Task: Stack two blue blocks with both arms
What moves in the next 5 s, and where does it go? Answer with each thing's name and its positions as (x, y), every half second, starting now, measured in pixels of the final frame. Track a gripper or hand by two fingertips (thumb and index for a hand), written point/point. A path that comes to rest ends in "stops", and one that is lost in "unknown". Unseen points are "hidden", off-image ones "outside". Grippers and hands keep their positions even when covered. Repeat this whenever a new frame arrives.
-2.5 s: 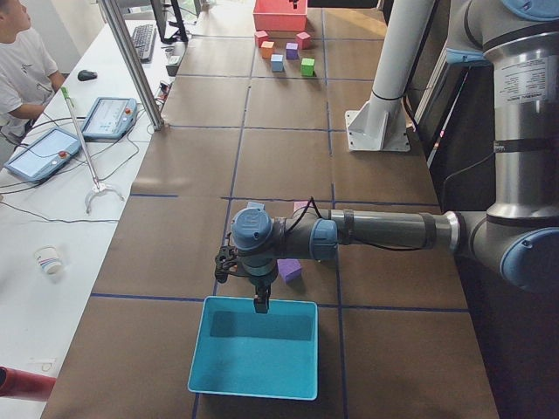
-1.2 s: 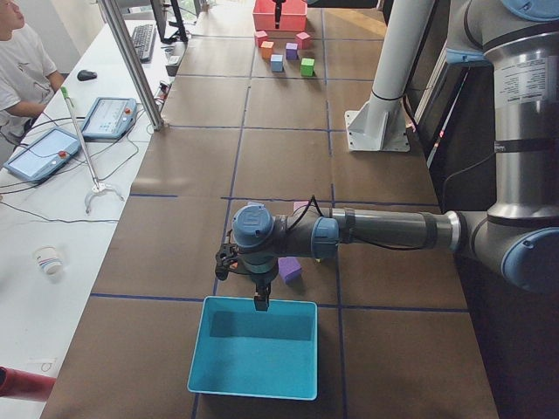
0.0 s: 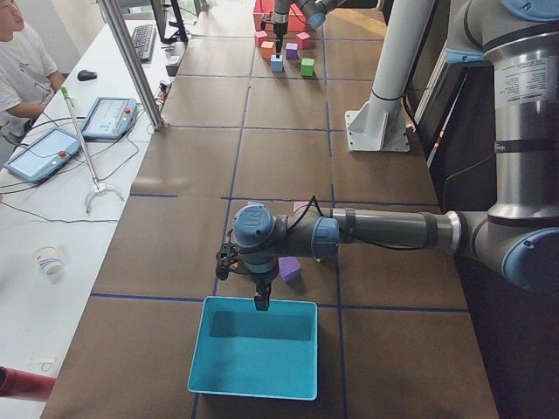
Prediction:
blue block: (277, 63) (276, 63) (274, 65) (271, 69) (266, 81) (265, 105) (265, 126) stops
robot's left gripper: (267, 305)/(271, 274) (267, 305)/(271, 274) (267, 305)/(271, 274) (267, 305)/(271, 274) (267, 305)/(271, 274) (268, 306)/(271, 275) (268, 306)/(272, 275) (265, 300)/(270, 269) (243, 278)/(252, 249) (228, 239)/(237, 212) (245, 210)/(252, 188)
robot's right gripper: (279, 62)/(280, 53) (280, 66)/(280, 57) (278, 70)/(279, 61) (272, 75)/(272, 69) (264, 99)/(265, 92) (264, 129)/(266, 120) (264, 131)/(267, 120) (254, 107)/(256, 94) (240, 49)/(239, 38) (262, 11)/(257, 3) (287, 3)/outside

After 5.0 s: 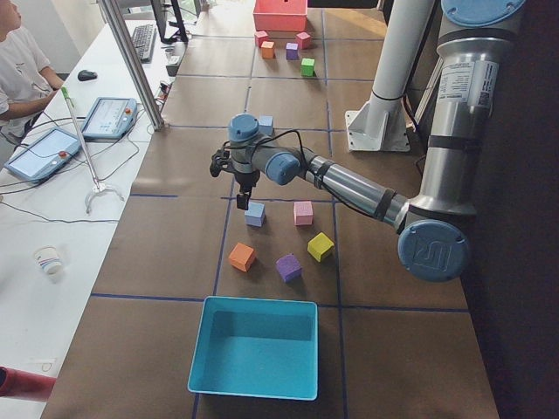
blue block: (255, 214) (255, 214) (255, 214) (255, 207) (253, 180) (251, 152) (257, 137) (263, 122) (266, 114) stops
hand on the left: outside outside outside outside outside (51, 83)/(58, 84) (44, 75)/(54, 78) (38, 67)/(49, 73) (34, 64)/(45, 69) (31, 63)/(42, 67) (30, 64)/(40, 66)
robot's left gripper: (245, 210)/(252, 188) (252, 214)/(259, 194) (254, 219)/(261, 200) (252, 223)/(259, 205) (251, 206)/(256, 195) (250, 140)/(253, 131) (259, 115)/(262, 107) (263, 120)/(265, 112) (263, 122)/(265, 114) (262, 119)/(265, 107) (253, 120)/(256, 106)

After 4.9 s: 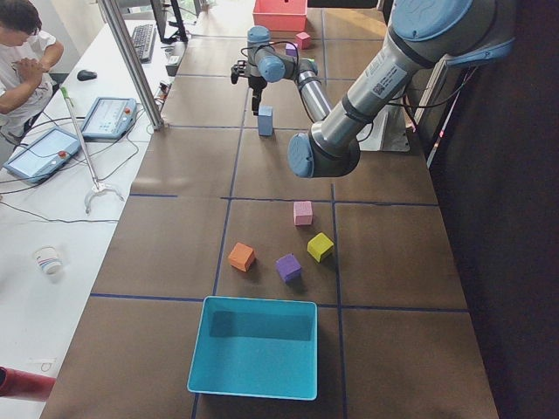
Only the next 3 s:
hand on the left: (30, 63)/(39, 65) (30, 66)/(40, 69) (27, 63)/(37, 65) (27, 59)/(36, 58) (27, 54)/(35, 50) (32, 58)/(40, 54) (39, 67)/(49, 67)
hand on the right: (28, 60)/(18, 63) (28, 62)/(19, 64) (28, 60)/(20, 62) (29, 57)/(22, 59) (30, 54)/(24, 54) (35, 57)/(32, 60) (43, 66)/(44, 74)
robot's left gripper: (258, 115)/(260, 101) (237, 154)/(245, 138) (219, 235)/(232, 211) (254, 303)/(262, 272) (263, 318)/(271, 287) stops

